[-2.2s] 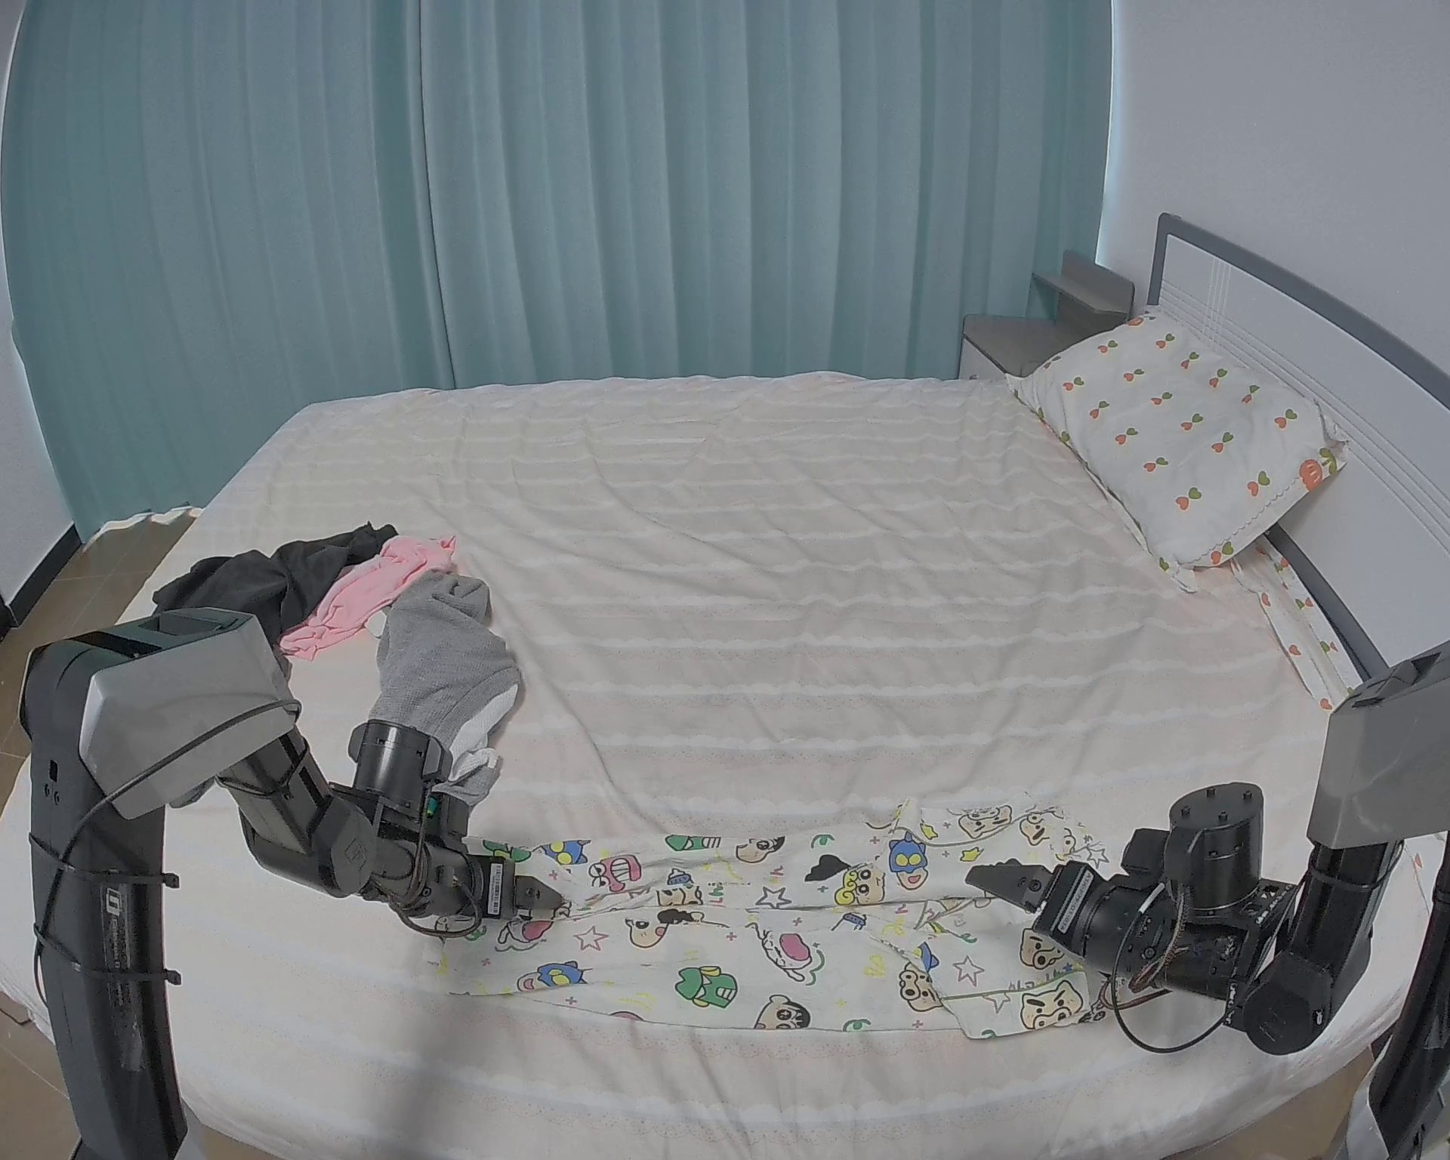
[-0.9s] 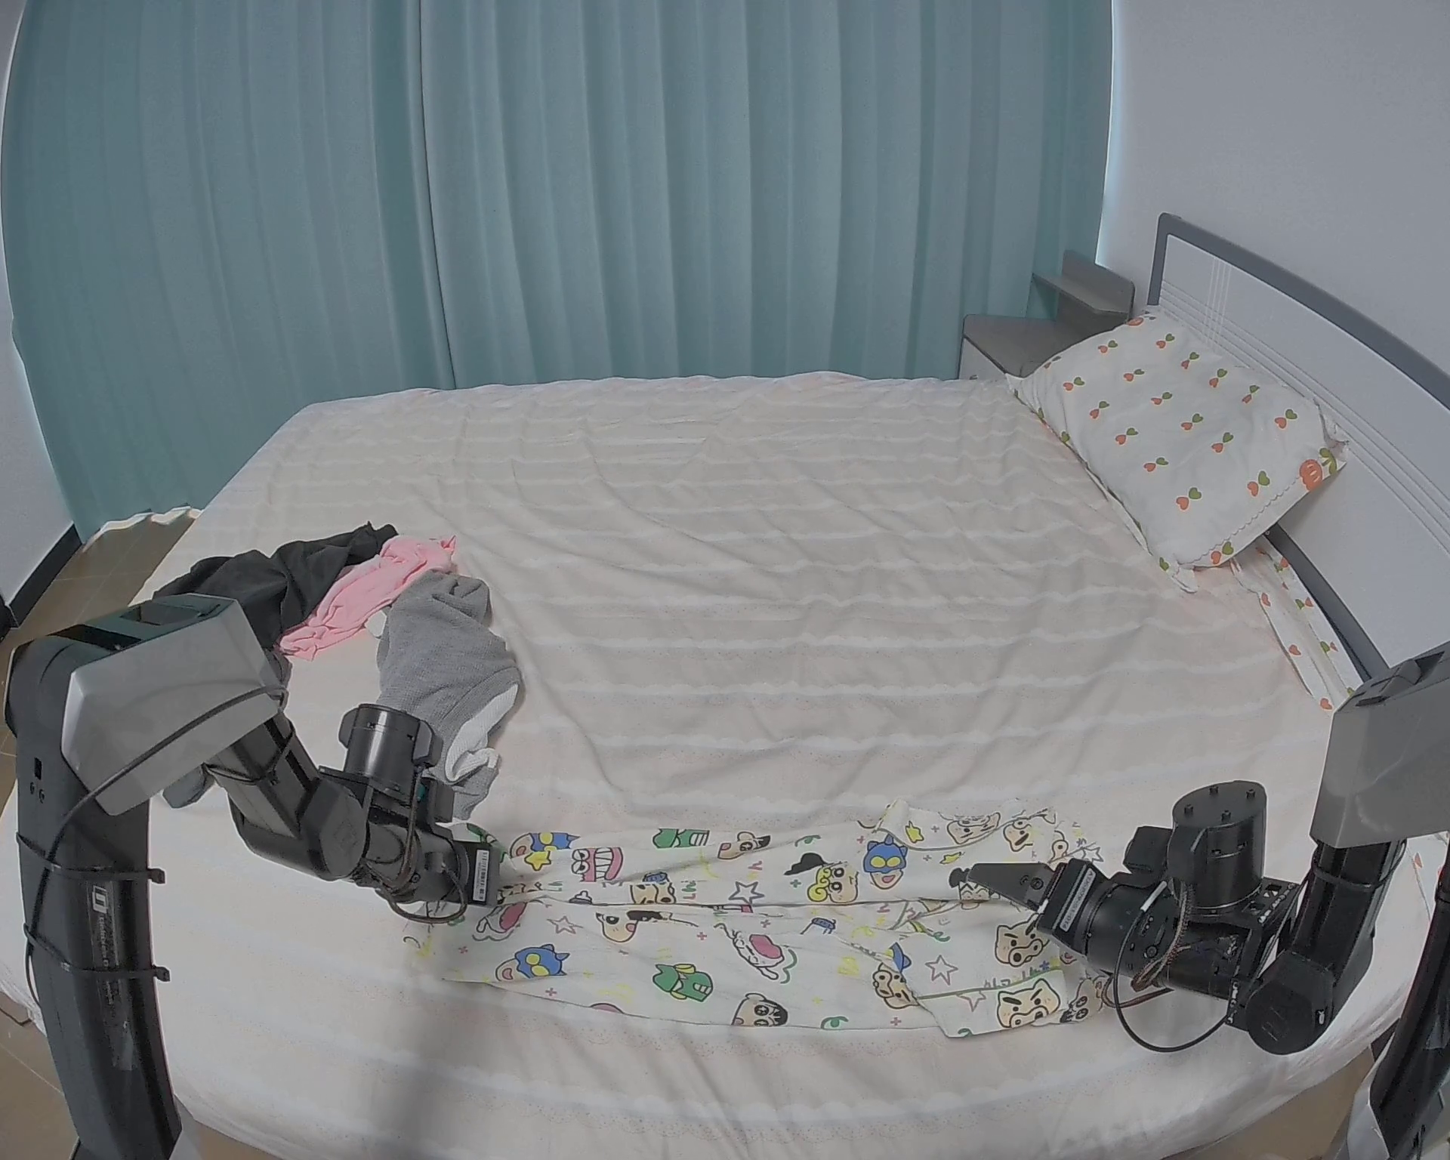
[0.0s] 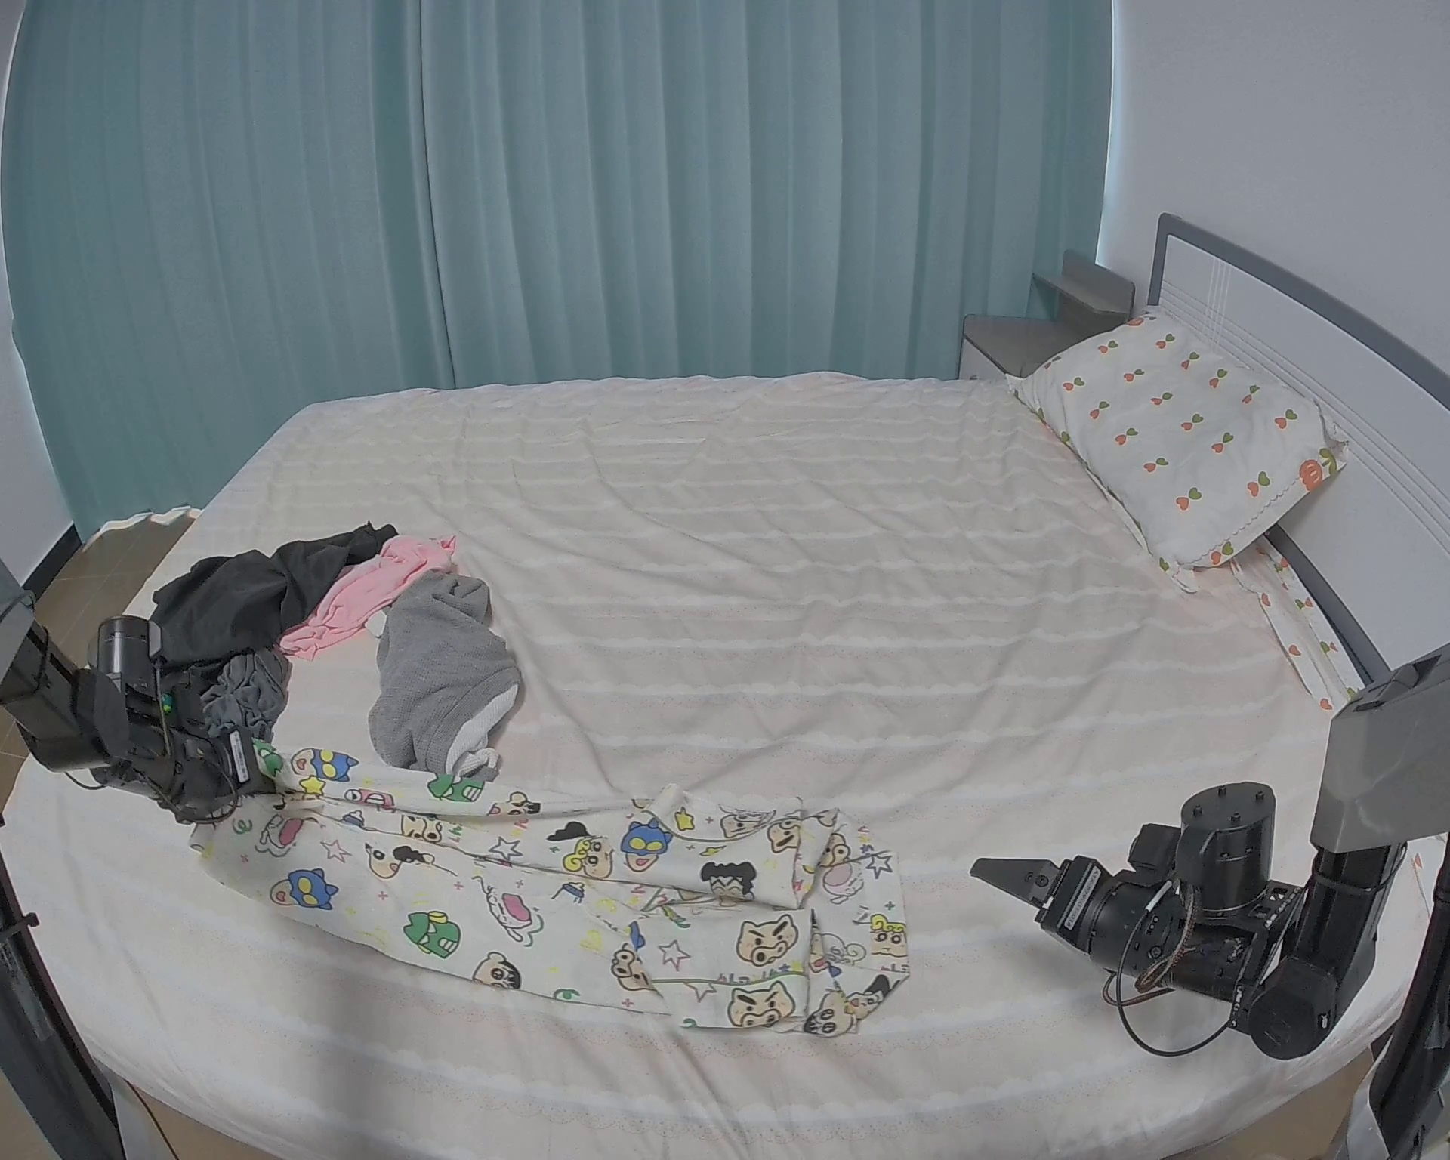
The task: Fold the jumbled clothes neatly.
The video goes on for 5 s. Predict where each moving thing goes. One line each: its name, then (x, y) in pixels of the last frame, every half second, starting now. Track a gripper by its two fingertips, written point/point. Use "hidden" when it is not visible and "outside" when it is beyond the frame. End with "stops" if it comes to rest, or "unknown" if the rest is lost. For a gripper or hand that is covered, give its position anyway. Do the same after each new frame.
white cartoon-print pants: (578, 895) (566, 884) (659, 904) (679, 911) (692, 914) (695, 912) (697, 888) (711, 871) (734, 869) (757, 868) (785, 871)
robot's left gripper: (262, 785)/(267, 782) (340, 732)/(346, 728) (610, 750)/(618, 746) (726, 806)/(740, 800) (663, 837)/(771, 788) (578, 857)/(658, 789) (537, 818)/(582, 740) (526, 849)/(566, 770) stops
robot's right gripper: (979, 866)/(1041, 914) (979, 867)/(1041, 914) (980, 866)/(1041, 914) (979, 867)/(1041, 914) (975, 875)/(1037, 922) (947, 858)/(1008, 903) (901, 824)/(958, 874) (907, 845)/(965, 895) (904, 821)/(961, 873) (901, 820)/(960, 867) (929, 799)/(993, 835)

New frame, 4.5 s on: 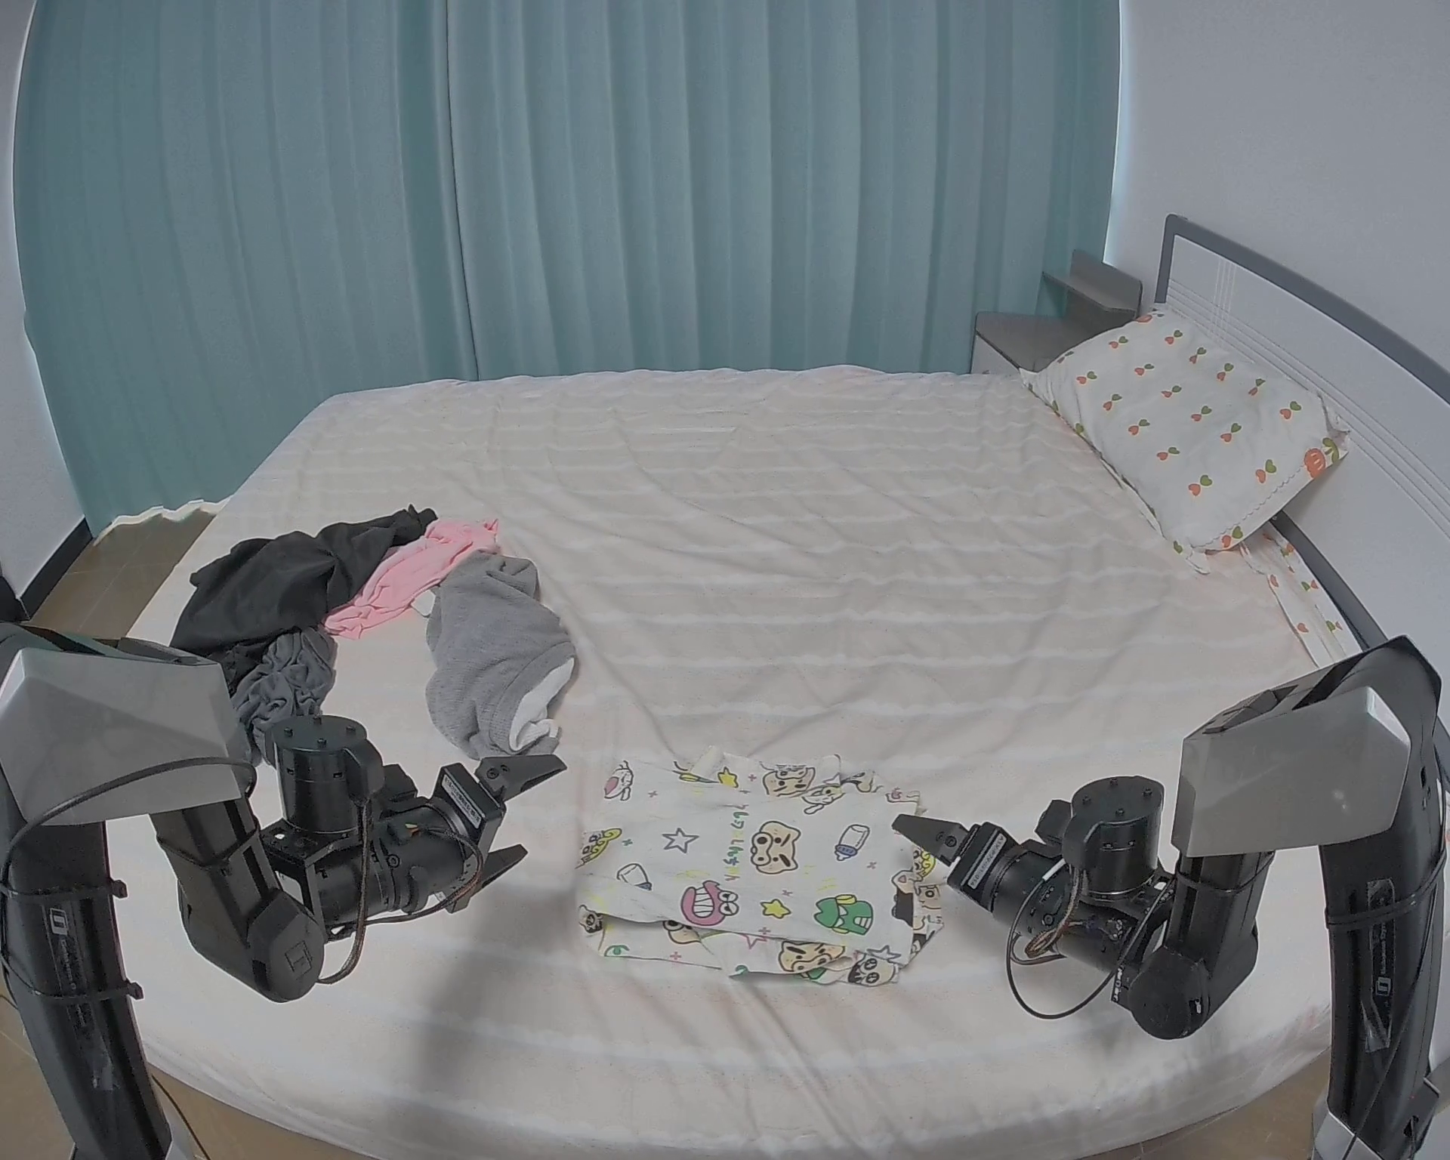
white cartoon-print pants: (757, 868) (785, 871) (814, 875) (831, 877) (843, 877) stops
robot's left gripper: (522, 847)/(559, 766) (521, 848)/(559, 768) (522, 851)/(562, 771) (523, 852)/(562, 773) (523, 853)/(565, 777) (523, 856)/(566, 781) (523, 856)/(566, 781) (531, 855)/(576, 785) stops
robot's right gripper: (901, 820)/(960, 867) (929, 799)/(993, 835) (925, 790)/(990, 823) (953, 809)/(957, 811) (981, 773)/(984, 775) (966, 762)/(1013, 785) (963, 837)/(1026, 861) (944, 871)/(1011, 889) (933, 889)/(990, 899) (969, 915)/(972, 915) (997, 903)/(999, 904)

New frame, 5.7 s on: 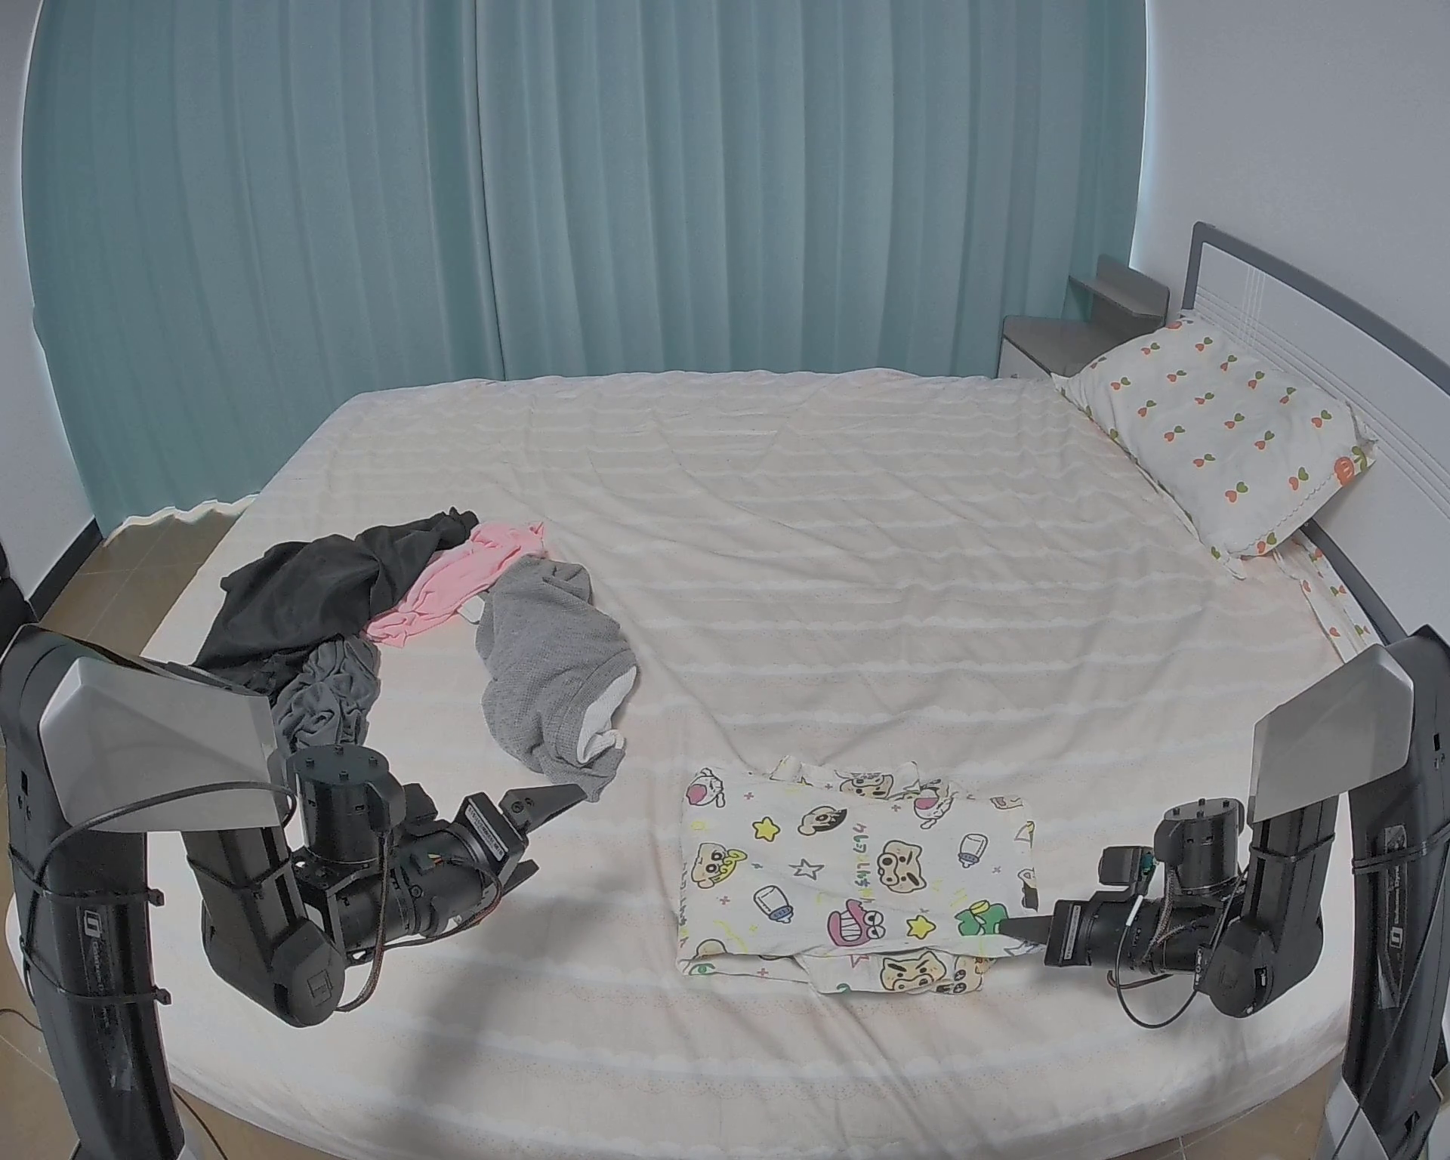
white cartoon-print pants: (856, 879) (852, 879) (852, 879) (852, 878) (852, 877) (829, 875) (716, 866) (603, 858) (550, 855) (537, 856) (537, 856)
robot's left gripper: (533, 863)/(579, 794) (591, 893)/(663, 856) (629, 854)/(714, 825) (665, 859)/(753, 835) (695, 862)/(758, 847) (710, 858)/(716, 856) (602, 833)/(608, 830) (451, 807)/(456, 803) (396, 810)/(402, 805) (359, 827)/(418, 770) (311, 700)/(371, 632)
robot's right gripper: (1000, 923)/(1011, 923) (990, 893)/(1048, 899) (989, 888)/(1048, 893) (982, 897)/(1044, 900) (982, 894)/(1043, 898) (984, 892)/(1045, 897) (987, 881)/(1046, 892) (986, 878)/(1045, 889) (984, 879)/(1044, 890) (988, 866)/(1048, 877) (1061, 790)/(1123, 806)

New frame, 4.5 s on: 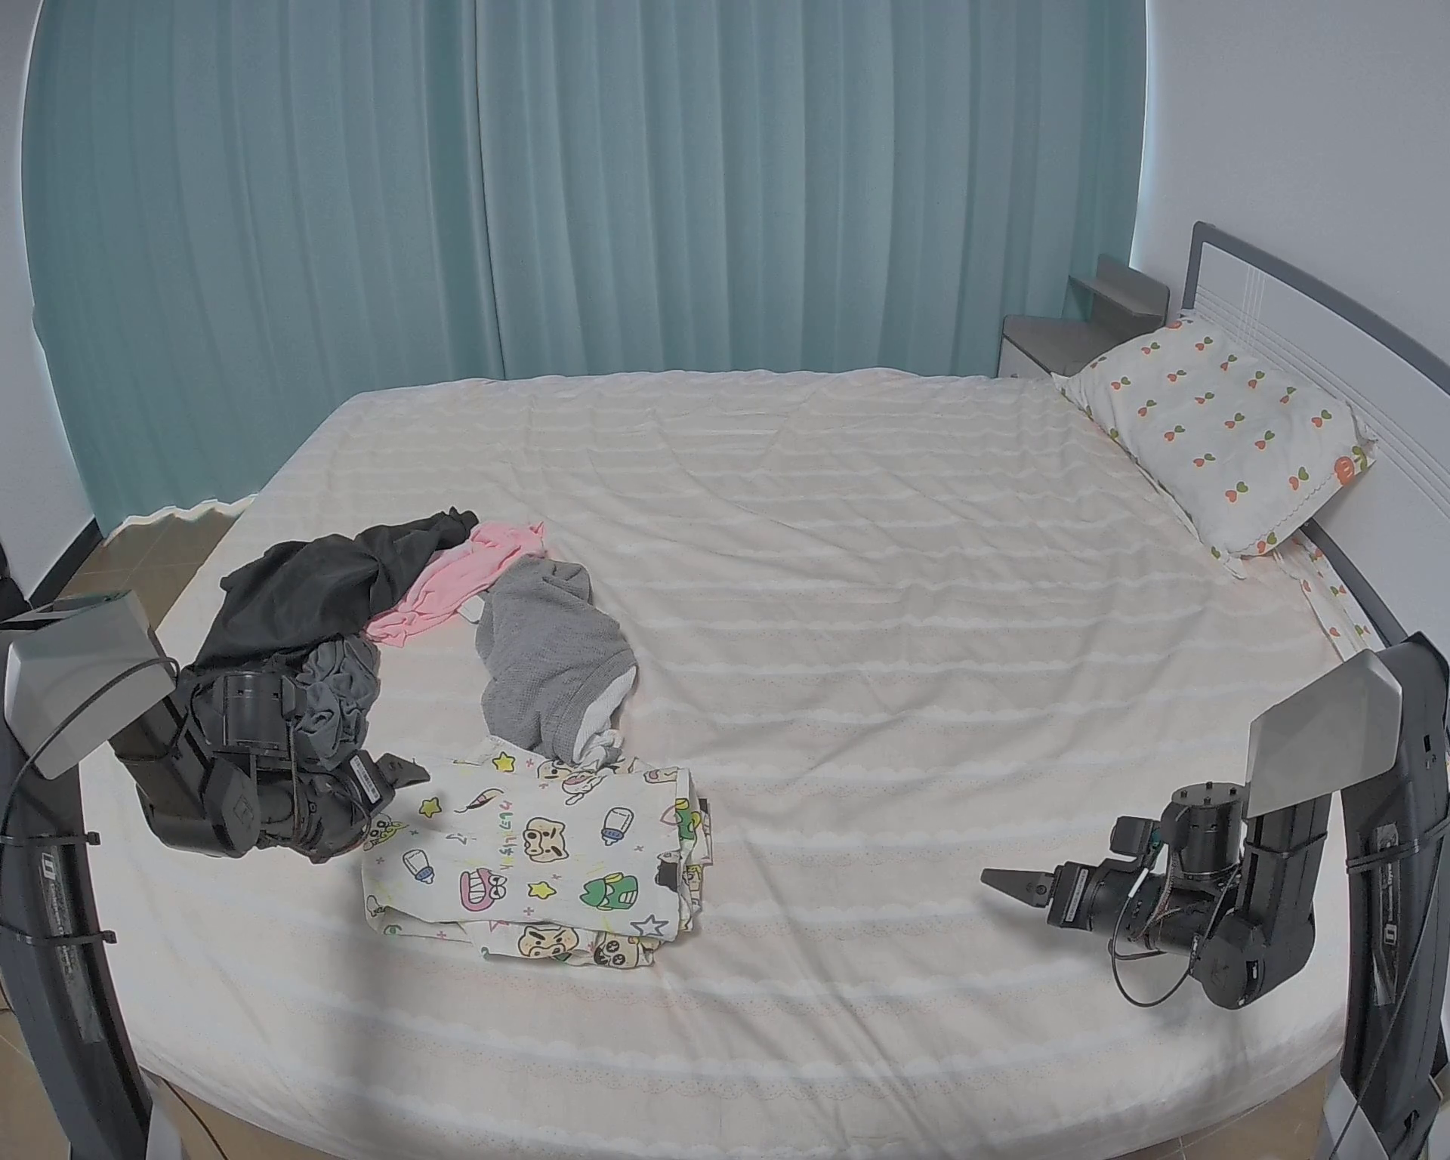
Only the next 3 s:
robot's left gripper: (359, 827)/(418, 770) (311, 700)/(371, 632) (242, 650)/(316, 581) (73, 715)/(146, 664) outside/(63, 912) (71, 967)/(176, 1025) (64, 965)/(167, 1018)
robot's right gripper: (988, 866)/(1048, 877) (1061, 790)/(1123, 806) (1215, 747)/(1278, 751) (1336, 881)/(1406, 839) (1356, 969)/(1438, 903) (1346, 995)/(1429, 927) (1354, 987)/(1432, 927)

